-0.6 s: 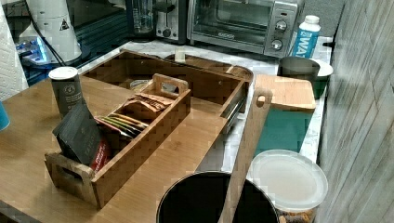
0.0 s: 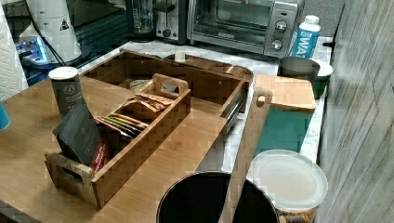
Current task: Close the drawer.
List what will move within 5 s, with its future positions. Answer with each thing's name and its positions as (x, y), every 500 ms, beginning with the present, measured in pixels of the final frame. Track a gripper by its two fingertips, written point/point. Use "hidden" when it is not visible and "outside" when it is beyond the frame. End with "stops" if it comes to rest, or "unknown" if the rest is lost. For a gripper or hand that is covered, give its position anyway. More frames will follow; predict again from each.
wooden drawer: (167, 86) (167, 86) (167, 86) (167, 86) (167, 86) (167, 86) (166, 87) (165, 89) (159, 94) hidden hidden
black robot gripper: outside outside outside (222, 27)/(226, 28) (221, 44)/(226, 45) (208, 64)/(212, 65) (200, 70)/(204, 71) (193, 72)/(198, 73) (184, 76)/(189, 78) (173, 84)/(177, 85) (163, 89)/(167, 91)

